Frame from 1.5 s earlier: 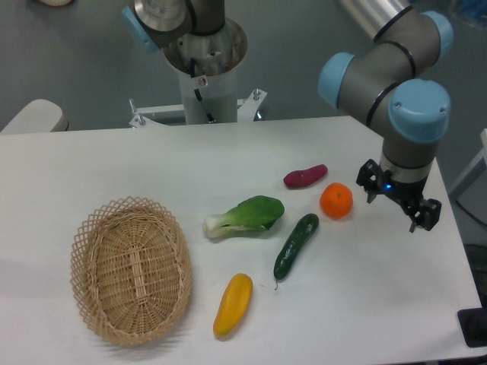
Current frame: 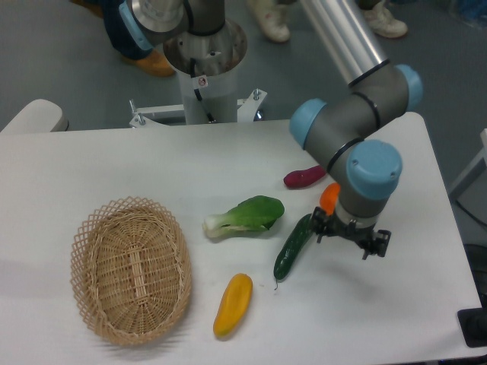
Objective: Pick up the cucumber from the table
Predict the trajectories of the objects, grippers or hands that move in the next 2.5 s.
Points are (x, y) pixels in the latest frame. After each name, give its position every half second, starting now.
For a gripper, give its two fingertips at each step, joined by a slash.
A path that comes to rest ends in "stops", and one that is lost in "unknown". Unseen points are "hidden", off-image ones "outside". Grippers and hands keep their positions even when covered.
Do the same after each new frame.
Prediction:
dark green cucumber: (295, 246) (295, 246) (295, 246) (299, 248) (324, 254) (362, 237)
gripper: (364, 253)/(322, 239) (324, 261)/(286, 248) (307, 255)/(270, 241) (295, 252)/(291, 251) (318, 262)/(314, 261) (375, 234)/(371, 231)

